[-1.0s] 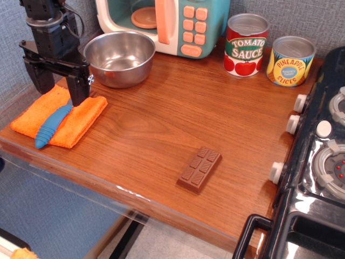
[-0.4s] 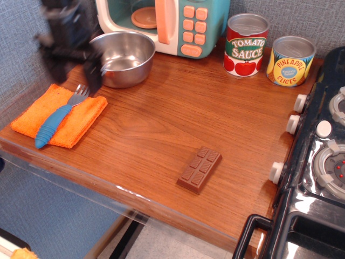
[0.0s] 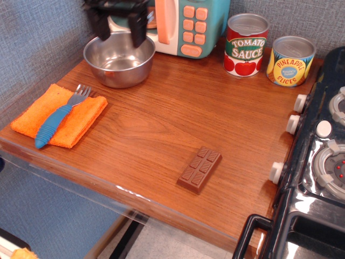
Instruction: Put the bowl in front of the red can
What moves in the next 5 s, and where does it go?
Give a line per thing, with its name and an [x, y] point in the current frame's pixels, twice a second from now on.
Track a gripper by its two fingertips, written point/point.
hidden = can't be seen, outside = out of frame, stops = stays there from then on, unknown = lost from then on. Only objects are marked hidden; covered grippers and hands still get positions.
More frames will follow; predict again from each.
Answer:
steel bowl: [120, 59] [119, 59] [118, 59] [100, 62] [141, 51] [201, 79] [218, 87] stops
black robot gripper: [105, 39]/[137, 46] [124, 58]/[153, 70] [129, 74]/[144, 89] [123, 76]/[130, 82] [165, 67]/[171, 71] [220, 100]/[227, 105] [233, 110]/[240, 115] [226, 103]/[237, 109] [201, 74]/[230, 86] [135, 54]/[169, 64] [97, 80]/[131, 91]

